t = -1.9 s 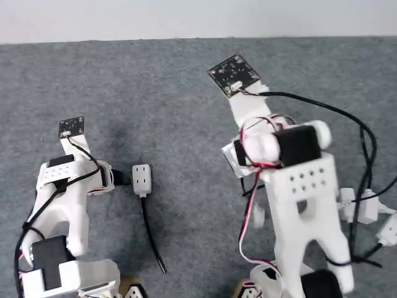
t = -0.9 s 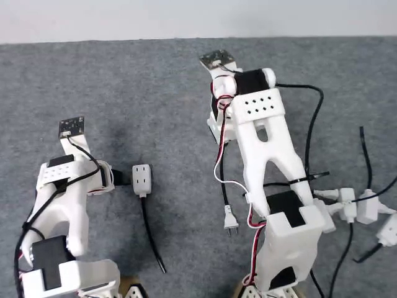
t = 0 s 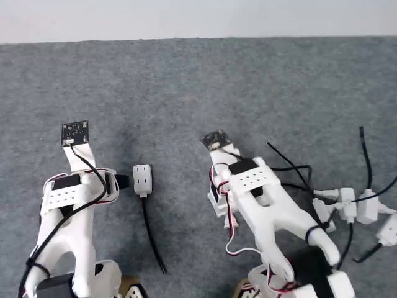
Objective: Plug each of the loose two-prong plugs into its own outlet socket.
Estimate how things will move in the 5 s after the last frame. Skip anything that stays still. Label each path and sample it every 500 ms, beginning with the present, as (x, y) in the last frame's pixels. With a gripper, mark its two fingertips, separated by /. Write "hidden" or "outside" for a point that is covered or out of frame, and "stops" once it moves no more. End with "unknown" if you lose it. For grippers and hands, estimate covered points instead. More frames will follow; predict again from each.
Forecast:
white two-prong plug with black cord: (229, 209) (229, 210) (229, 211) (220, 206) (190, 185) (161, 195) (161, 195) (157, 188) (147, 175) (144, 167) (140, 166)
left gripper: (129, 183)/(93, 186) (129, 181)/(93, 185) (128, 181)/(93, 184) (123, 181)/(92, 184) (104, 181)/(91, 181) (115, 195)/(106, 190) (126, 202)/(119, 197) (107, 193)/(98, 192) (66, 181)/(54, 188) (62, 177)/(50, 184) (62, 177)/(50, 184)
right gripper: (244, 209)/(225, 216) (240, 212)/(226, 218) (236, 214)/(226, 219) (230, 211)/(220, 216) (204, 196)/(196, 203) (176, 203)/(169, 211) (173, 199)/(166, 207) (166, 189)/(159, 197) (156, 177)/(149, 185) (152, 171)/(146, 179) (149, 170)/(143, 178)

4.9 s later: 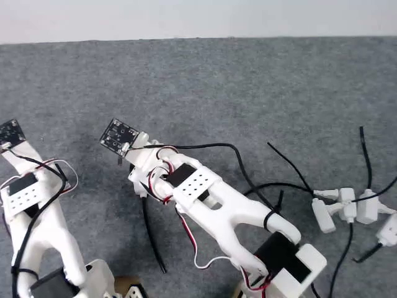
white outlet socket with black cord: (144, 192) (143, 192) (143, 194) (143, 197) (140, 195) (138, 194) (135, 193) (135, 194) (136, 197) stops
right gripper: (149, 170)/(143, 178) (148, 171)/(143, 179) (148, 171)/(144, 180) (148, 171)/(144, 180) (146, 170)/(143, 179) (145, 170)/(142, 179) (141, 166)/(138, 175) (142, 167)/(139, 176) (143, 173)/(140, 182) (144, 172)/(139, 183) (148, 175)/(137, 183)

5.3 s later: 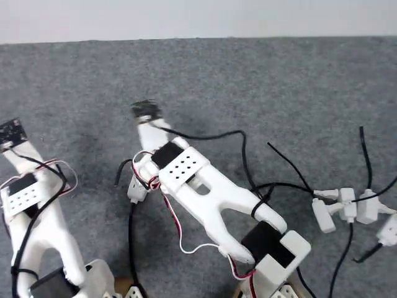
white two-prong plug with black cord: (136, 169) (114, 163) (104, 166) (137, 146) (170, 126) (210, 121) (262, 139) (314, 157) stops
white outlet socket with black cord: (135, 198) (130, 194) (121, 192) (157, 171) (193, 149) (233, 144) (281, 164) (329, 183) stops
left gripper: (62, 177)/(50, 184) (58, 184)/(46, 191) (58, 184)/(46, 191) (60, 181)/(47, 188) (61, 179)/(49, 186) (68, 180)/(56, 186) (84, 184)/(71, 188) (99, 189)/(87, 191) (101, 195)/(89, 196) (103, 201)/(91, 201) (104, 206)/(93, 206)
right gripper: (154, 179)/(134, 183) (140, 184)/(124, 180) (131, 185)/(117, 182) (165, 164)/(151, 160) (199, 142)/(185, 139) (239, 138)/(226, 134) (290, 160)/(277, 153) (341, 181)/(329, 172) (327, 190)/(315, 184) (312, 199)/(301, 195) (301, 206)/(290, 205)

